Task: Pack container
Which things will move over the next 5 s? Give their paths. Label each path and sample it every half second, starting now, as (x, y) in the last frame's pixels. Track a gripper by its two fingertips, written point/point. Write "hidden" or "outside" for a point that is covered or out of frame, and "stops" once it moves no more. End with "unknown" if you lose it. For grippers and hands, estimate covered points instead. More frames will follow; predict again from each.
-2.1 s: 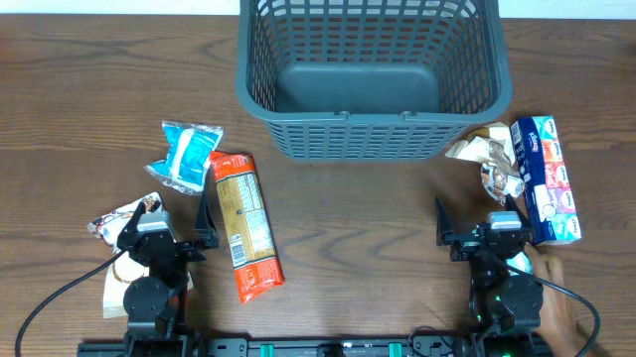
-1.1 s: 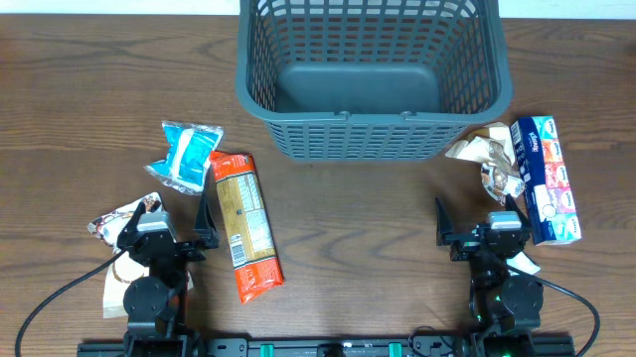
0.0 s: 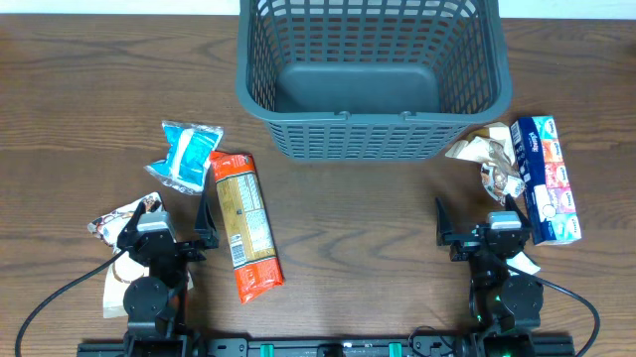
robot's right gripper: (446, 200)/(501, 197) (445, 199)/(497, 198) (469, 195)/(527, 197) (489, 231)/(552, 233) (485, 242)/(544, 229) (475, 213)/(531, 201) (493, 229)/(546, 224) (485, 247)/(529, 230) (482, 248)/(523, 233) (480, 241)/(520, 227) (490, 247)/(534, 233)

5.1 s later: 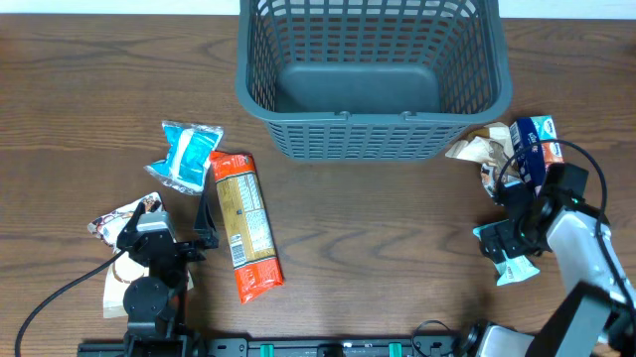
grey plastic basket: (374, 75) (374, 75) (374, 75) (374, 75) (374, 75) (372, 75) (358, 71) (352, 69) stops
light teal packet: (506, 255) (506, 254) (506, 253) (506, 243) (515, 202) (526, 122) (510, 31) (497, 17) (467, 22) (432, 27) (392, 35)
crumpled beige snack pouch: (491, 160) (491, 158) (491, 158) (491, 158) (488, 151) (485, 143) stops
robot's right gripper: (492, 248)/(536, 234) (486, 259)/(530, 245) (494, 256)/(520, 247) (506, 244)/(506, 244) (515, 209)/(515, 209) (536, 128)/(536, 128) (508, 11)/(508, 11) (500, 8)/(500, 8) (534, 20)/(534, 20) (444, 25)/(444, 25) (393, 22)/(393, 22)

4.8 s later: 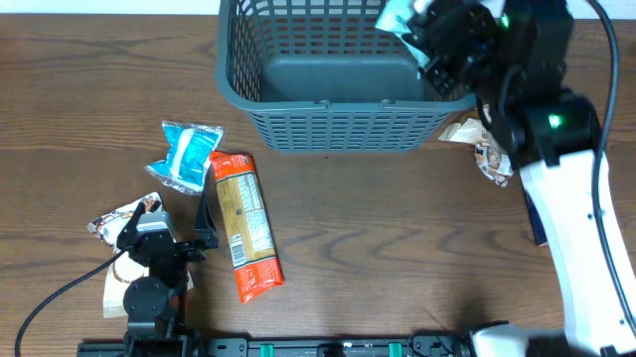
light teal packet: (405, 30) (373, 42) (358, 67) (350, 90) (341, 111) stops
robot's right gripper: (412, 27)/(412, 27) (375, 45)/(375, 45) (358, 73)/(358, 73) (359, 92)/(363, 82) (357, 100)/(372, 68) (421, 45)/outside (577, 107)/outside (549, 163)/(603, 160) (549, 180)/(599, 171) (546, 190)/(592, 183) (532, 178)/(576, 169)

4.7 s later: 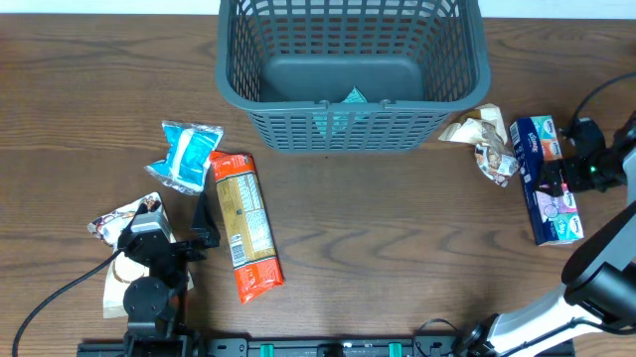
blue Kleenex tissue multipack: (546, 179) (544, 180) (543, 181) (543, 181) (556, 155) (564, 92) (555, 5) (393, 25) (361, 52) (362, 68) (361, 80)
robot's right gripper: (544, 182)/(589, 173) (522, 178)/(562, 169) (525, 173)/(550, 167) (529, 171)/(545, 168) (531, 161)/(547, 159) (604, 60)/(626, 58) outside (368, 14)/outside (348, 57)/(354, 38) (355, 87)/(360, 70) (354, 91)/(364, 60)

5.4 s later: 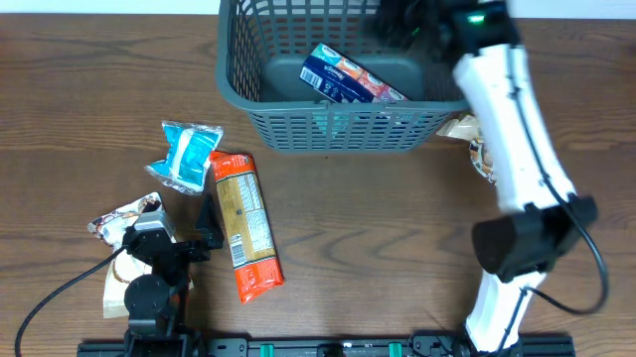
crumpled beige snack pouch: (481, 141) (481, 141) (481, 141) (481, 141) (481, 141) (481, 141) (481, 141) (481, 142) (480, 144) (482, 137) (495, 130)
robot's right gripper: (372, 13)/outside outside (558, 73)/(623, 83) (516, 109)/(569, 109) (481, 150)/(526, 150) (459, 129)/(502, 124) (469, 129)/(514, 125) (469, 142)/(513, 140) (464, 152)/(504, 150) (489, 143)/(490, 143) (499, 135)/(500, 135)

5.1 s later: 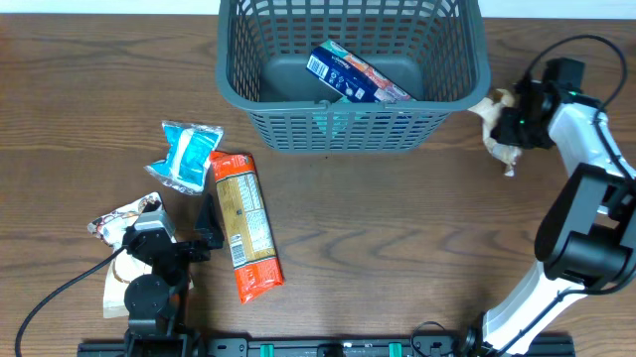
crumpled beige snack pouch: (498, 129) (579, 38) (480, 13) (373, 34) (345, 58) (346, 82) (345, 98) stops
robot's left gripper: (155, 203)/(206, 198) (155, 203)/(206, 198) (155, 203)/(206, 198) (155, 203)/(206, 198) (156, 203)/(207, 198) (156, 203)/(208, 198) (157, 203)/(208, 198) (157, 207)/(208, 202) (129, 211)/(190, 201) (144, 201)/(206, 193) (183, 212)/(246, 218)
robot's right gripper: (508, 135)/(509, 135) (603, 43)/(605, 44) (490, 8)/(491, 7) (398, 26)/(399, 25) (376, 47)/(377, 46) (371, 79)/(383, 55) (384, 21)/outside outside (577, 84)/(634, 102) (526, 146)/(572, 165) (517, 144)/(563, 161)

